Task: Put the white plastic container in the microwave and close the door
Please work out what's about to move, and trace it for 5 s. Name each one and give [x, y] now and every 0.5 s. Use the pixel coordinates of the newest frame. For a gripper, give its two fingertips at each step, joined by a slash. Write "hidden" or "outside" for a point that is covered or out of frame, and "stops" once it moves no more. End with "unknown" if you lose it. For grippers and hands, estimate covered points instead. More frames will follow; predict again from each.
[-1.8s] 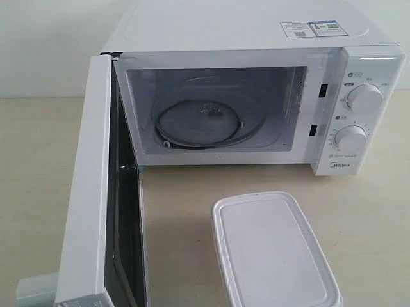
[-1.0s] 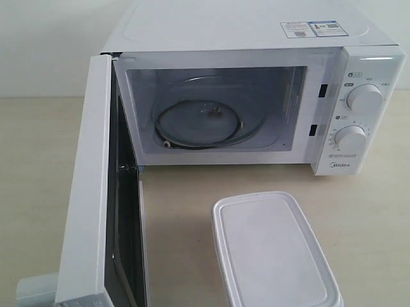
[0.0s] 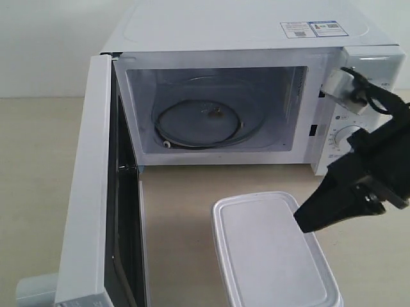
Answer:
white plastic container: [275, 256] [275, 256] [273, 256] [268, 257] [266, 254] [269, 245] [271, 235] [256, 211] [240, 186] [225, 162] [223, 149]
robot's right gripper: [300, 221]/[300, 221] [309, 196]/[323, 206] [291, 227]/[313, 239] [285, 241]/[308, 252] [287, 249]/[292, 251] [295, 237]/[301, 239] [309, 227]/[316, 228] [304, 233]/[310, 234] [249, 188]/[256, 190] [259, 180]/[263, 184] [258, 177]/[261, 182]

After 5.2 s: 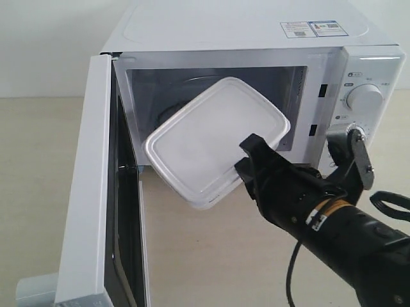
white plastic container: [217, 143] [218, 134] [221, 117] [214, 110] [211, 114] [211, 114] [211, 114] [206, 111] stops
robot's right gripper: [241, 164]/[245, 169] [235, 153]/[238, 158] [228, 136]/[230, 141] [223, 121]/[225, 126] [221, 113]/[228, 133] [222, 116]/[236, 133] [212, 136]/[212, 136] [193, 127]/[193, 127] [213, 130]/[213, 129] [230, 150]/[230, 150] [237, 150]/[237, 149]

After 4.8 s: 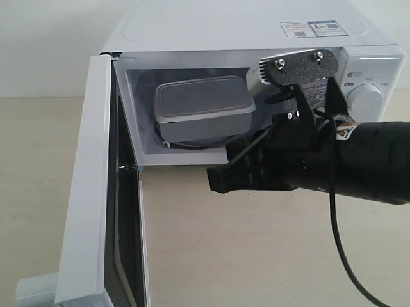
robot's right gripper: [230, 149]/[230, 149] [338, 134]/[338, 134] outside outside outside outside stops

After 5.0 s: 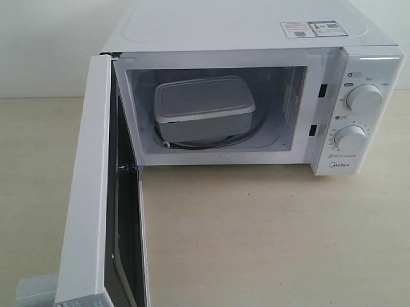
white microwave door: [102, 198] [102, 198] [183, 188] [221, 138] [228, 130] stops
robot's left gripper: outside [26, 177]/[27, 179] [121, 146]/[122, 148] [171, 95]/[172, 96] [155, 65]/[157, 66] [57, 21]/[59, 23] outside outside stops
robot's right gripper: outside outside outside outside outside outside outside outside outside [327, 162]/[327, 162] [292, 119]/[292, 119]

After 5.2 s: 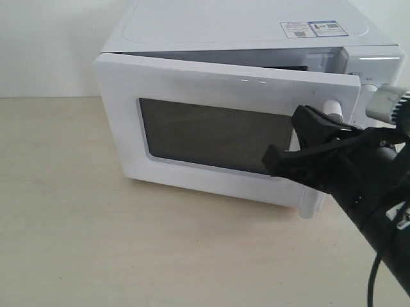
white microwave door: [227, 132] [227, 129] [224, 120] [223, 118] [222, 116] stops
robot's right gripper: [299, 110]/[299, 110] [284, 90]/[284, 90] [302, 70]/[303, 70] [303, 71]/[304, 71] [294, 62]/[295, 62] [294, 55]/[294, 55] [316, 73]/[316, 73] [364, 108]/[364, 108] stops

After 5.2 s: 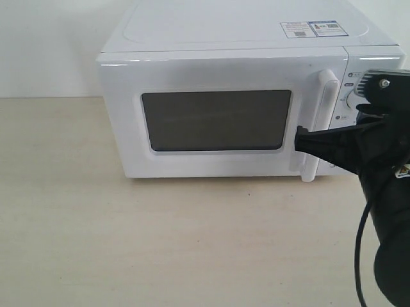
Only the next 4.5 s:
robot's right gripper: [365, 109]/[365, 109] [365, 109]/[365, 109] [365, 109]/[365, 109] [365, 109]/[365, 109] [370, 104]/[370, 104] [368, 92]/[368, 92] [404, 62]/[404, 62] outside outside outside

